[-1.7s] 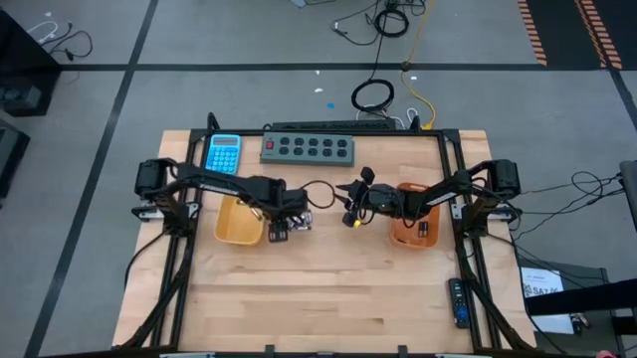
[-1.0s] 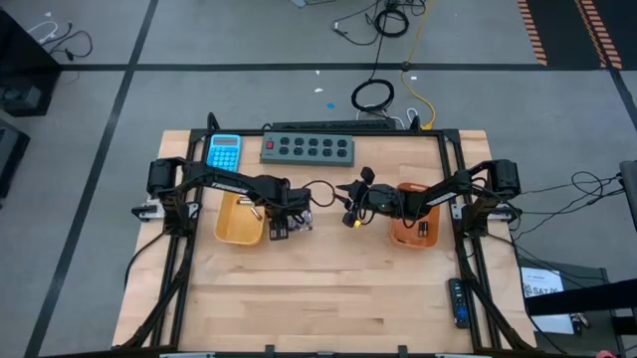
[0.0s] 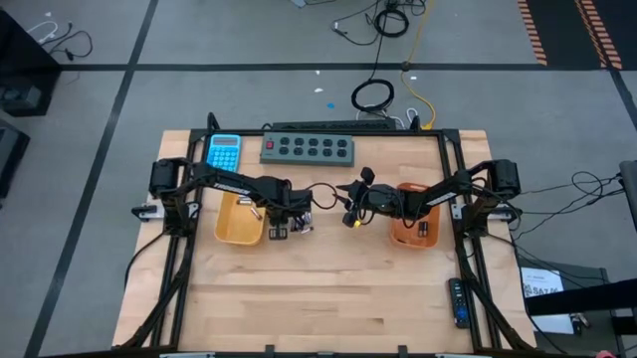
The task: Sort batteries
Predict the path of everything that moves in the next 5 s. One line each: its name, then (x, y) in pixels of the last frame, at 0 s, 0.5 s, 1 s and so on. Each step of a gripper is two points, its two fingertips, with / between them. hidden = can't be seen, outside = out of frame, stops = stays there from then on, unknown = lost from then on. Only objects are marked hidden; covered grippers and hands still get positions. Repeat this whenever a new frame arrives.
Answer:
silver battery: (292, 223) hidden hidden (250, 217) (251, 217) (251, 217) (251, 217) (251, 217) (251, 217) hidden hidden
robot's left gripper: (281, 214)/(281, 216) (261, 209)/(262, 212) (258, 198)/(262, 210) (293, 213)/(294, 223) (295, 213)/(295, 230) (298, 214)/(297, 233) (299, 216)/(297, 234) (295, 218)/(294, 232) (290, 216)/(289, 230) (263, 204)/(267, 218) (251, 193)/(259, 216)

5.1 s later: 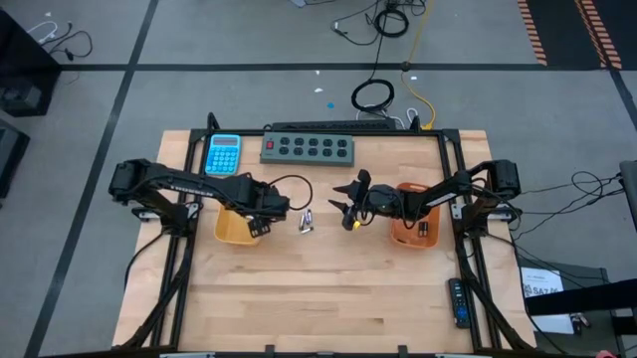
silver battery: (302, 223) hidden hidden hidden hidden hidden (244, 225) (233, 233) stops
robot's left gripper: (251, 193)/(259, 216) (280, 202)/(285, 223) (300, 206)/(309, 224) (298, 210)/(304, 224) (295, 219)/(296, 221) (271, 208)/(271, 210) (259, 200)/(265, 213) (295, 208)/(298, 223) (304, 217)/(305, 232) (304, 226)/(305, 235) (304, 229)/(305, 231)

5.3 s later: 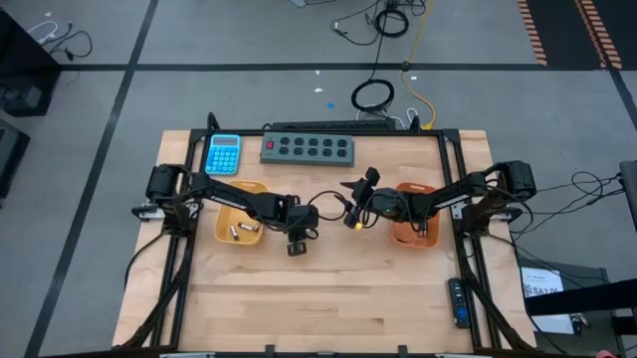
silver battery: hidden hidden hidden hidden hidden hidden hidden (321, 207) (328, 202) (333, 197) (339, 193)
silver battery: hidden hidden hidden hidden hidden hidden hidden (316, 210) (321, 203) (326, 198) (332, 194)
robot's left gripper: (304, 227)/(305, 234) (304, 228)/(305, 236) (302, 232)/(304, 241) (303, 227)/(306, 237) (303, 221)/(307, 231) (304, 220)/(307, 228) (304, 222)/(304, 223) (294, 213)/(294, 213) (283, 212)/(283, 212) (272, 217)/(272, 218) (295, 200)/(299, 207)
robot's right gripper: (334, 194)/(340, 184) (334, 194)/(340, 184) (334, 194)/(340, 184) (334, 194)/(340, 184) (334, 195)/(339, 185) (334, 196)/(339, 185) (341, 191)/(347, 181) (339, 169)/(343, 162) (333, 183)/(336, 177) (331, 196)/(332, 188) (341, 175)/(344, 169)

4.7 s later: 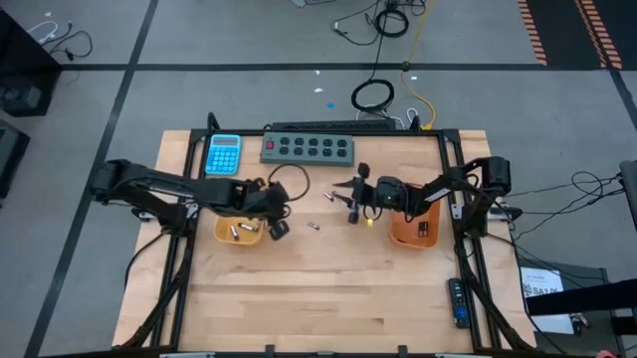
silver battery: (335, 195) (341, 192) (345, 188) hidden hidden hidden hidden hidden hidden (315, 214) (304, 212)
silver battery: (328, 197) (334, 193) (339, 188) hidden (333, 190) (327, 196) (324, 200) (321, 202) (320, 201) (318, 200) hidden
robot's left gripper: (283, 206)/(285, 211) (305, 199)/(309, 207) (304, 204)/(307, 212) (300, 215)/(303, 224) (305, 206)/(308, 214) (307, 200)/(310, 208) (309, 210)/(310, 219) (310, 206)/(312, 215) (309, 196)/(312, 210) (306, 203)/(309, 216) (309, 207)/(309, 219)
robot's right gripper: (331, 192)/(333, 185) (341, 179)/(343, 173) (349, 184)/(352, 177) (342, 185)/(344, 179) (339, 185)/(341, 179) (342, 206)/(343, 196) (346, 207)/(346, 205) (342, 204)/(342, 204) (331, 202)/(331, 202) (316, 213)/(316, 213) (312, 214)/(312, 214)

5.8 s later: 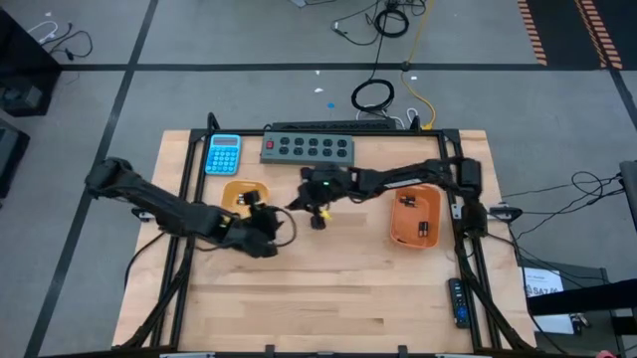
silver battery: (288, 208) (268, 203) (251, 200) (247, 198) (245, 198) (245, 198) (245, 198) hidden hidden hidden hidden
robot's left gripper: (281, 209)/(285, 220) (254, 208)/(260, 218) (252, 208)/(258, 218) (253, 208)/(259, 218) (255, 202)/(261, 212) (267, 215)/(271, 226) (280, 214)/(284, 225) (298, 210)/(301, 220) (314, 199)/(317, 209) (323, 197)/(326, 206) (323, 199)/(324, 201)
robot's right gripper: (291, 207)/(291, 207) (257, 202)/(257, 202) (253, 208)/(250, 196) (287, 199)/(286, 188) (313, 199)/(315, 189) (320, 205)/(321, 196) (322, 204)/(322, 203) (314, 201)/(314, 201) stops

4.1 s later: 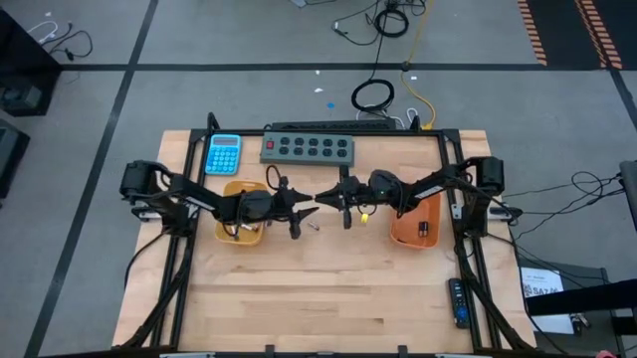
silver battery: (316, 198) (315, 199) (314, 201) (310, 202) hidden hidden hidden (239, 213) stops
silver and purple battery: (314, 226) (314, 226) (314, 226) (314, 226) (314, 226) (314, 226) (314, 226) (314, 226) (312, 222) (308, 212) (304, 202)
robot's left gripper: (316, 198)/(319, 208) (324, 197)/(326, 205) (322, 199)/(323, 201) (308, 205)/(309, 207) (262, 217)/(264, 219) (257, 215)/(262, 219) (293, 208)/(296, 216) (310, 213)/(310, 225) (313, 220)/(312, 225) (300, 217)/(300, 217) (293, 195)/(294, 198)
robot's right gripper: (316, 197)/(316, 197) (316, 202)/(316, 201) (316, 202)/(316, 200) (324, 210)/(324, 198) (326, 207)/(326, 198) (326, 209)/(327, 200) stops

